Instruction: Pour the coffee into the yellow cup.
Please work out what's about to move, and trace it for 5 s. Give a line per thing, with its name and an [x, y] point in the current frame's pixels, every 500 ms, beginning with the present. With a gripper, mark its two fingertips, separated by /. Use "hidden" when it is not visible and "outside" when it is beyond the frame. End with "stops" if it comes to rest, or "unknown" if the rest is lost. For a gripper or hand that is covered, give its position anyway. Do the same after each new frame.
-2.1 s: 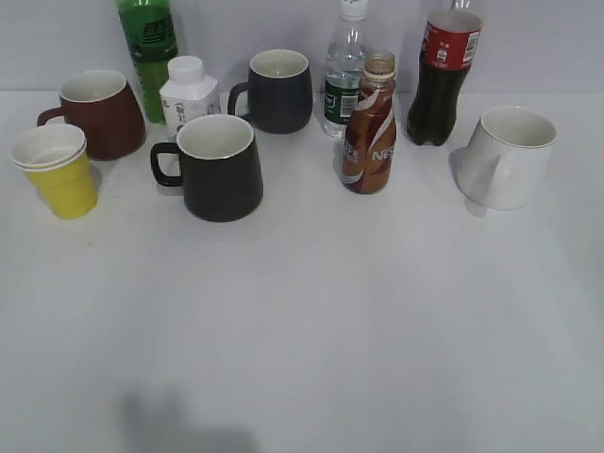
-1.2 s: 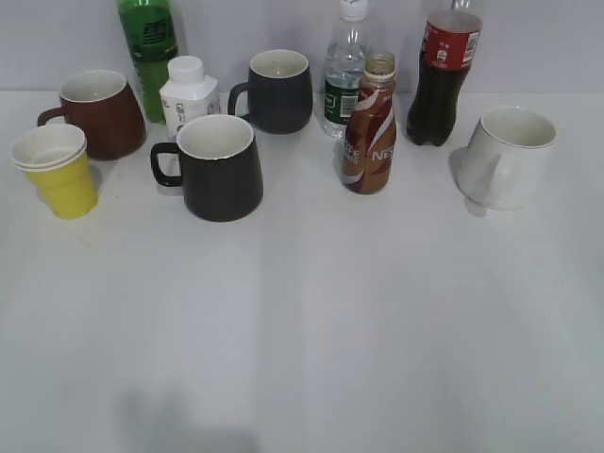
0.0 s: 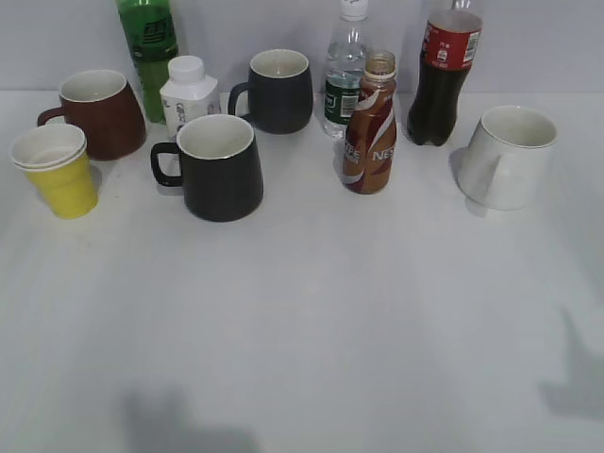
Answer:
yellow paper cup: [59, 171] [59, 171] [59, 171] [60, 169] [60, 166] [65, 160] [75, 168] [92, 198] [135, 226] [150, 234] [160, 230]
brown Nescafe coffee bottle: [370, 126] [370, 126] [370, 126] [370, 126] [370, 126] [370, 126] [367, 124] [361, 118] [349, 105] [348, 100] [352, 99]
robot's left gripper: outside outside outside [3, 179]/[60, 183] [41, 176]/[93, 181] [58, 144]/[105, 149] [60, 155]/[94, 160] [97, 181]/[128, 195] [158, 209]/[182, 230] [173, 216]/[197, 239] [180, 213]/[203, 237]
robot's right gripper: outside outside [556, 122]/[599, 116] [477, 140]/[516, 130] [461, 148]/[499, 140] [431, 150]/[467, 143] [382, 147]/[426, 136] [347, 151]/[386, 141] [323, 145]/[365, 136] [317, 126]/[362, 117] [316, 119]/[349, 112]

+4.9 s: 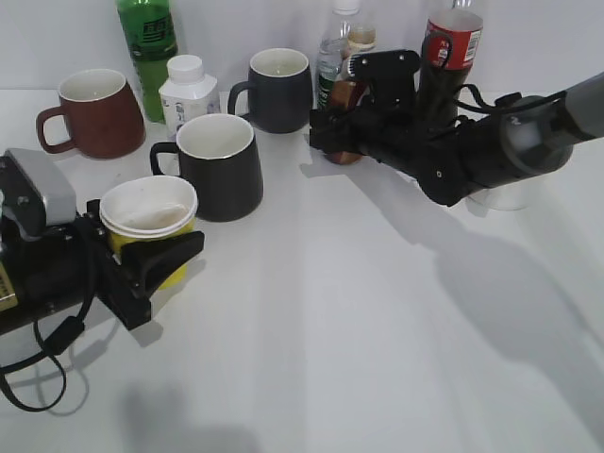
yellow paper cup: [151, 233] [210, 215] [260, 224] [269, 224] [270, 222] [271, 220] [272, 222] stops
brown Nescafe coffee bottle: [351, 96] [353, 110] [334, 105] [334, 108] [337, 114] stops
robot's left gripper: [175, 215]/[199, 237] [233, 196]/[256, 222] [284, 211]/[306, 239] [286, 206]/[308, 234] [289, 202]/[311, 229] [289, 203]/[311, 230] [292, 207]/[313, 236] stops
robot's right gripper: [316, 119]/[349, 112] [320, 138]/[354, 125] [309, 137]/[329, 97] [326, 153]/[330, 106] [329, 151]/[325, 105] [328, 137]/[321, 90] [330, 132]/[321, 86] [332, 127]/[323, 82] stops

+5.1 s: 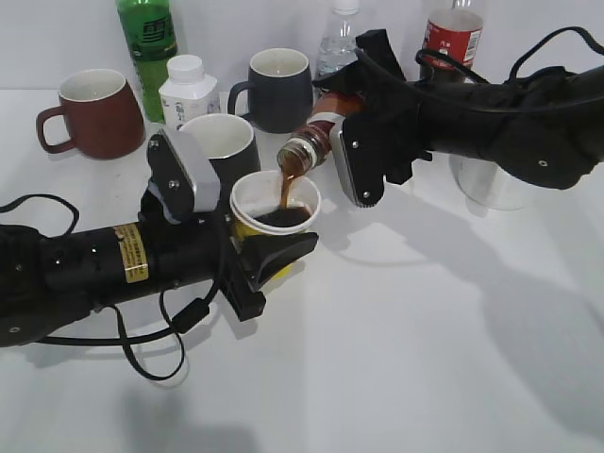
yellow paper cup: [274, 226] [274, 226] [274, 226] [227, 205] [171, 181] [94, 156] [64, 147] [76, 154] [84, 164] [89, 170] [89, 170]
brown Nescafe coffee bottle: [338, 116] [338, 115] [337, 106] [345, 90] [354, 71] [361, 73] [364, 86] [363, 98] [360, 109] [359, 119] [362, 124]
robot's left gripper: [291, 209]/[312, 238] [291, 210]/[312, 239] [291, 210]/[312, 239] [282, 196]/[305, 221] [219, 172]/[246, 192] [104, 138]/[138, 150] [62, 131]/[97, 138] [96, 162]/[127, 167] [90, 174]/[136, 181] [73, 198]/[122, 206] [45, 198]/[95, 202]
robot's right gripper: [333, 126]/[322, 82] [333, 125]/[321, 81] [332, 119]/[322, 73] [323, 134]/[328, 85] [316, 108]/[346, 74] [326, 102]/[362, 83] [326, 121]/[362, 106] [326, 117]/[362, 103] [326, 117]/[362, 102] [319, 140]/[353, 127] [315, 140]/[355, 126]

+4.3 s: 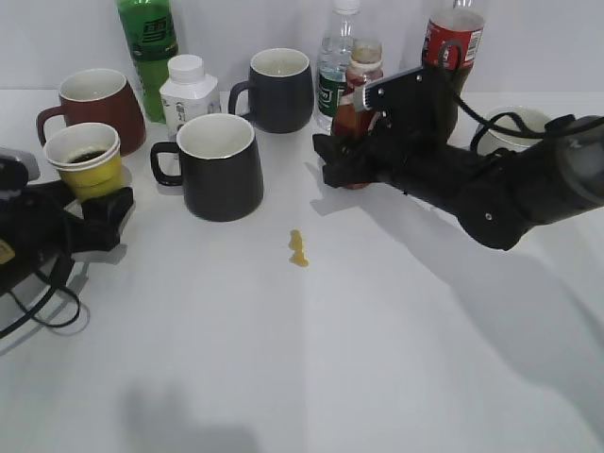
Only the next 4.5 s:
brown Nescafe coffee bottle: [359, 117] [361, 122] [363, 127] stops
robot's left gripper: [79, 186]/[127, 194] [53, 204]/[104, 211] [20, 197]/[71, 195] outside outside outside stops
robot's right gripper: [320, 140]/[354, 127] [315, 140]/[355, 126] [324, 144]/[365, 129] [363, 154]/[409, 141] [450, 192]/[505, 177] [567, 330]/outside outside stops

